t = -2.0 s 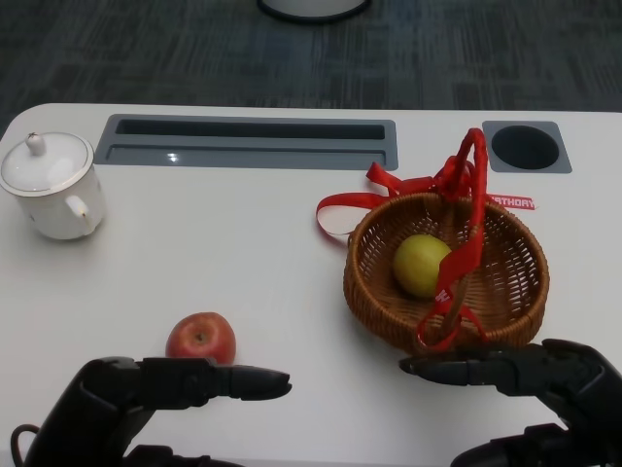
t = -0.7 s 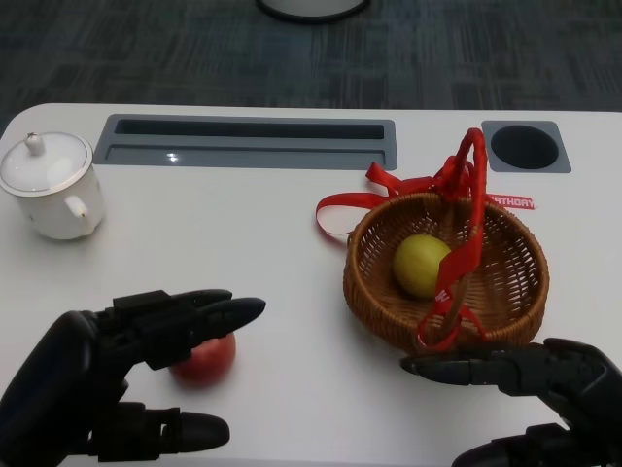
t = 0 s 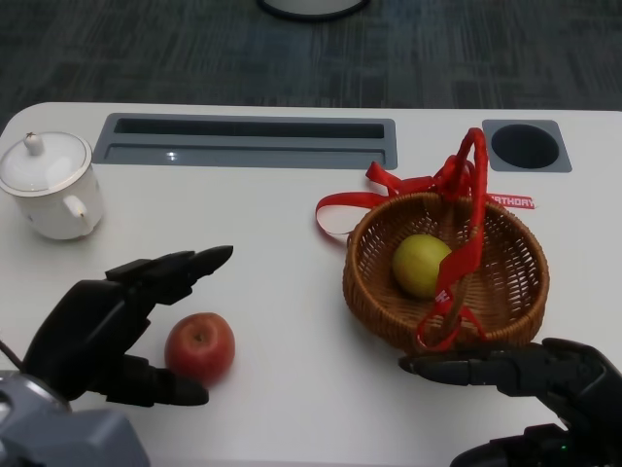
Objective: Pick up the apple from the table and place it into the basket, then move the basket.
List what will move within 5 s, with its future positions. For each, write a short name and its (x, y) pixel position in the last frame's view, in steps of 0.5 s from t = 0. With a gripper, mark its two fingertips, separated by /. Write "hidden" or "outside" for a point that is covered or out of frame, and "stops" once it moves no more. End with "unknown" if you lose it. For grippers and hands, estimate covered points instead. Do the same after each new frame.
red apple: (200, 349) (202, 346) (206, 341) (210, 335) (219, 330) (246, 322) (291, 280) (361, 232) (399, 222) (411, 232) (417, 259)
left gripper: (207, 396)/(231, 251) (213, 398)/(229, 263) (218, 390)/(228, 270) (225, 381)/(235, 279) (233, 372)/(246, 279) (258, 369)/(276, 269) (302, 331)/(322, 222) (366, 285)/(398, 174) (406, 272)/(437, 169) (416, 274)/(446, 178) (420, 274)/(450, 166)
right gripper: (452, 465)/(408, 367) (454, 465)/(408, 370) (456, 465)/(407, 377) (457, 465)/(408, 384) (458, 465)/(408, 384) (458, 465)/(409, 385) (456, 465)/(408, 385) (453, 465)/(405, 387) (453, 465)/(404, 391) stops

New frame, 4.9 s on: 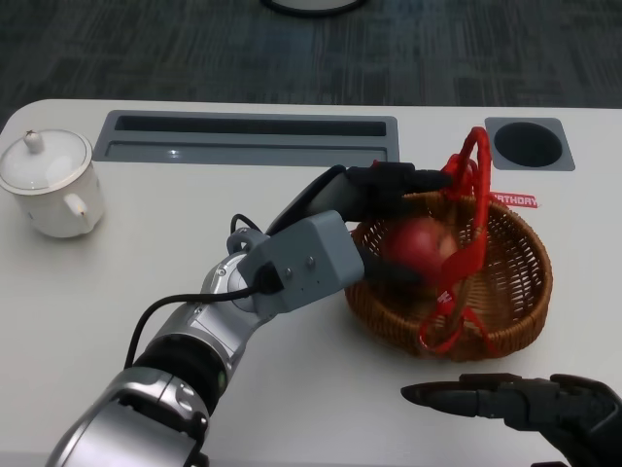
red apple: (417, 251) (415, 289) (413, 304) (412, 304) (412, 304) (412, 304) (414, 304) (412, 293) (407, 275) (402, 258) (403, 250)
wicker basket with red ribbon: (446, 269) (446, 269) (446, 269) (446, 269) (446, 269) (446, 269) (446, 269) (445, 260) (443, 246) (441, 233) (443, 230)
yellow-green fruit: hidden (425, 264) (425, 264) (425, 264) (425, 264) (425, 264) (425, 264) (426, 256) (429, 243) (431, 230) (434, 225)
left gripper: (422, 278)/(452, 179) (414, 258)/(442, 112) (377, 285)/(409, 122) (309, 359)/(345, 213) (262, 402)/(296, 275) (249, 415)/(283, 299) (249, 422)/(284, 311) (250, 426)/(285, 315) (251, 428)/(287, 317) (252, 431)/(288, 320) (253, 439)/(290, 328)
right gripper: (457, 465)/(405, 393) (457, 465)/(405, 393) (469, 465)/(428, 385) (488, 465)/(456, 379) (510, 449)/(478, 361) (534, 426)/(497, 332) (531, 383)/(480, 298) (520, 356)/(462, 280) (516, 350)/(457, 276) (512, 344)/(453, 272) (504, 339)/(450, 273)

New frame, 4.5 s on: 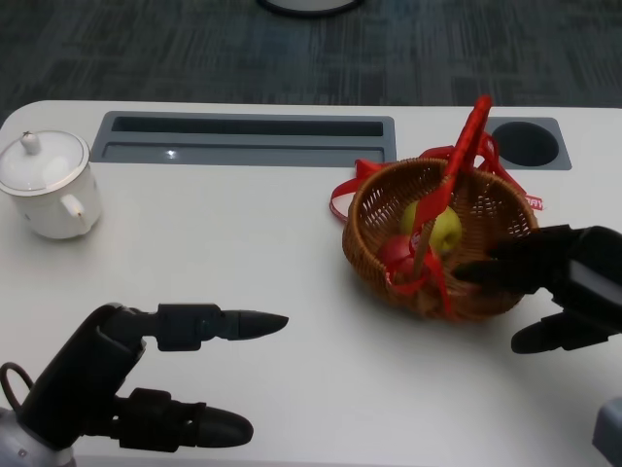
red apple: (402, 258) (403, 250) (404, 242) (394, 237) (398, 239) (450, 205) (496, 183) (520, 170) (514, 170) (508, 169) (508, 170)
wicker basket with red ribbon: (441, 233) (443, 230) (445, 228) (439, 228) (437, 225) (481, 195) (527, 174) (554, 163) (552, 166) stops
yellow-green fruit: (431, 230) (434, 225) (436, 220) (431, 216) (430, 217) (478, 196) (528, 178) (559, 169) (560, 174) stops
left gripper: (252, 431)/(288, 320) (253, 439)/(290, 328) (254, 447)/(292, 335) (257, 448)/(293, 335) (260, 447)/(296, 336) (259, 447)/(293, 337) (258, 450)/(290, 342) stops
right gripper: (512, 344)/(453, 272) (504, 339)/(450, 273) (496, 333)/(448, 273) (480, 332)/(432, 284) (487, 323)/(435, 278) (530, 275)/(486, 225) (562, 246)/(523, 199) (579, 226)/(541, 177) (572, 218)/(529, 158) (566, 211)/(518, 140) (554, 227)/(510, 137)

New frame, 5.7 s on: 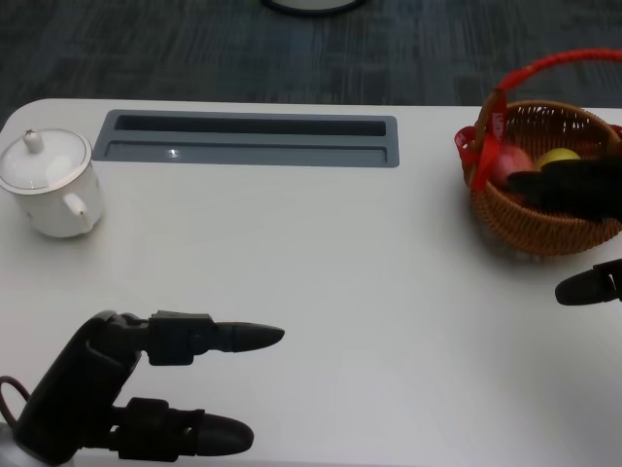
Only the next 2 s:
left gripper: (253, 438)/(284, 334) (248, 433)/(279, 329) (245, 429)/(276, 325) (244, 425)/(274, 321) (242, 422)/(271, 317)
right gripper: (557, 294)/(508, 182) (514, 361)/(463, 238) (469, 414)/(418, 285) (416, 413)/(375, 301) (402, 398)/(365, 297)

